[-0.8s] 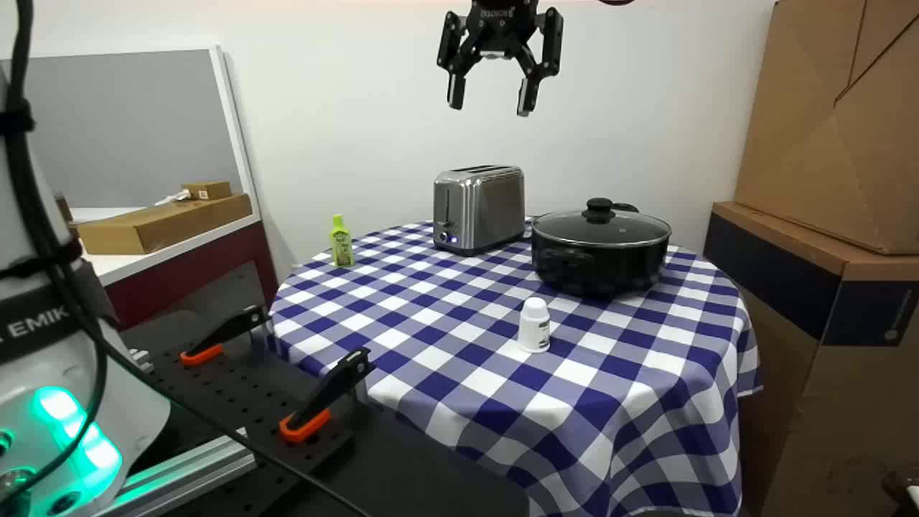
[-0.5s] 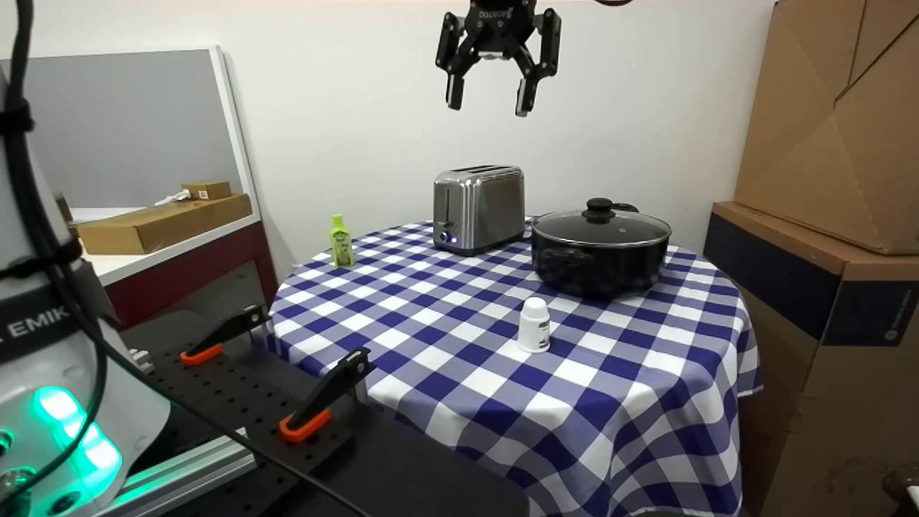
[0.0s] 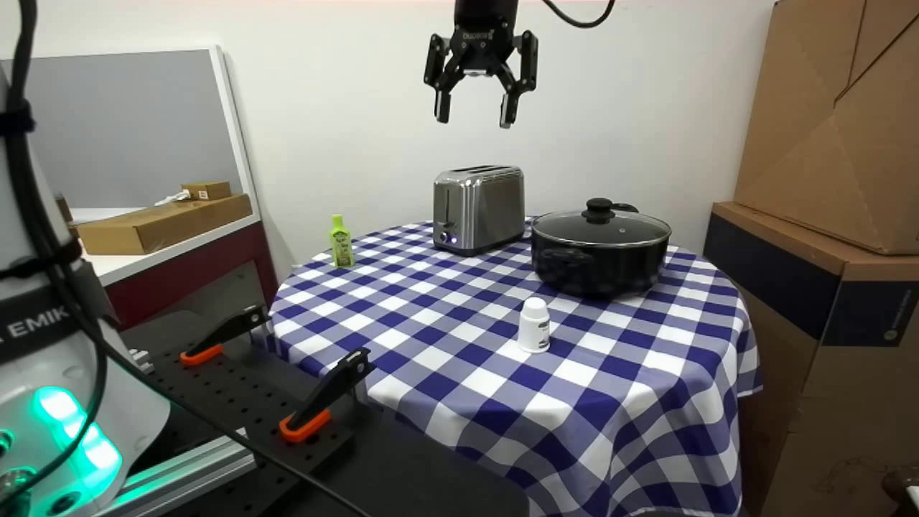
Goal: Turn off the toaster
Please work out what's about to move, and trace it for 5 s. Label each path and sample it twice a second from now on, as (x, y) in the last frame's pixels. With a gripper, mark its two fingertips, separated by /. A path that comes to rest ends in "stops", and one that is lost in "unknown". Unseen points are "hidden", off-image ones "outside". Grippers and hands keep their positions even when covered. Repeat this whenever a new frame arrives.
gripper: (506, 129)/(448, 126) (457, 157)/(419, 158) (439, 179)/(430, 180) (451, 206)/(451, 206) (448, 223)/(447, 223) (450, 234)/(450, 235) (449, 240)/(449, 240) (455, 245)/(455, 245) stops

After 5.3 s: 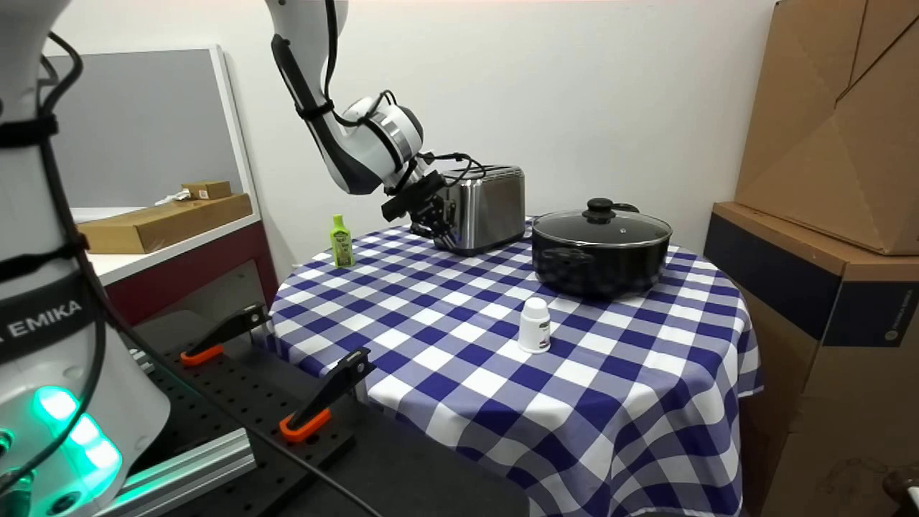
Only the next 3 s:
gripper: (453, 245)/(453, 245) (454, 245)/(454, 245) (433, 248)/(432, 248) (440, 230)/(440, 230) (436, 206)/(435, 206) (422, 206)/(402, 204) (410, 194)/(371, 189)

